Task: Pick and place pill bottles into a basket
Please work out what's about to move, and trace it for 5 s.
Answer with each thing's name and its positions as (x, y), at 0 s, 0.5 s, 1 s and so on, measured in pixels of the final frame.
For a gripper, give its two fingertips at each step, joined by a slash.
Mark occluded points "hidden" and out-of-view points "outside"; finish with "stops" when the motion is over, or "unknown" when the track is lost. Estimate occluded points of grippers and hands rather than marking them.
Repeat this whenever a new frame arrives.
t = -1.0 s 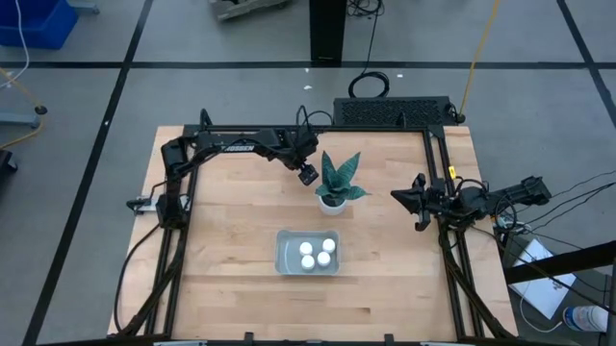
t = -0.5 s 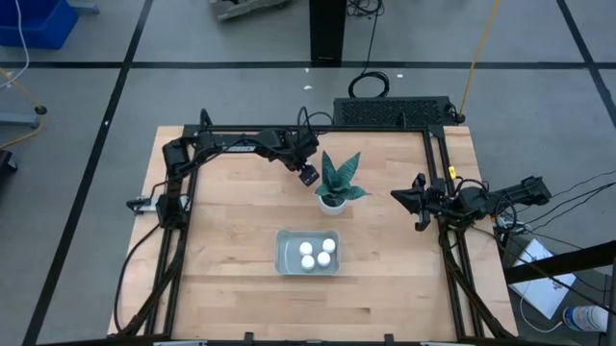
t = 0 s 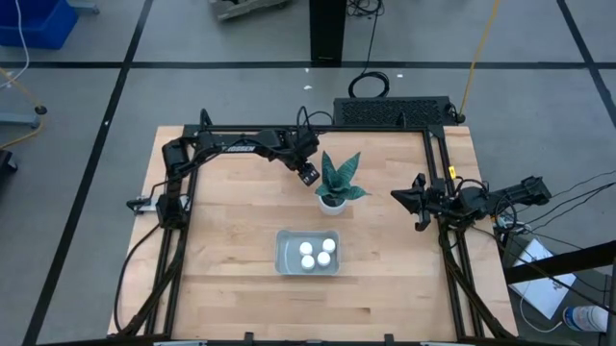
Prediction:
white pill bottle: hidden hidden hidden (252, 202) (271, 237) (283, 250) hidden hidden hidden (288, 251) (288, 251)
robot's left gripper: (304, 165)/(310, 172) (294, 164)/(300, 170) (268, 159)/(273, 166) (245, 195)/(248, 202) (261, 236)/(262, 245) (279, 241)/(280, 252) (282, 237)/(284, 248) (286, 240)/(288, 251) (286, 241)/(288, 255) (280, 239)/(283, 256) (276, 221)/(276, 222)

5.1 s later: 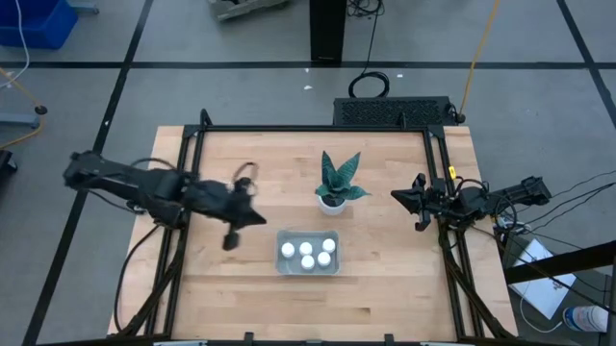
robot's left gripper: (268, 221)/(268, 221) (237, 202)/(237, 202) (233, 202)/(233, 202) (239, 205)/(239, 205) (239, 199)/(239, 199) stops

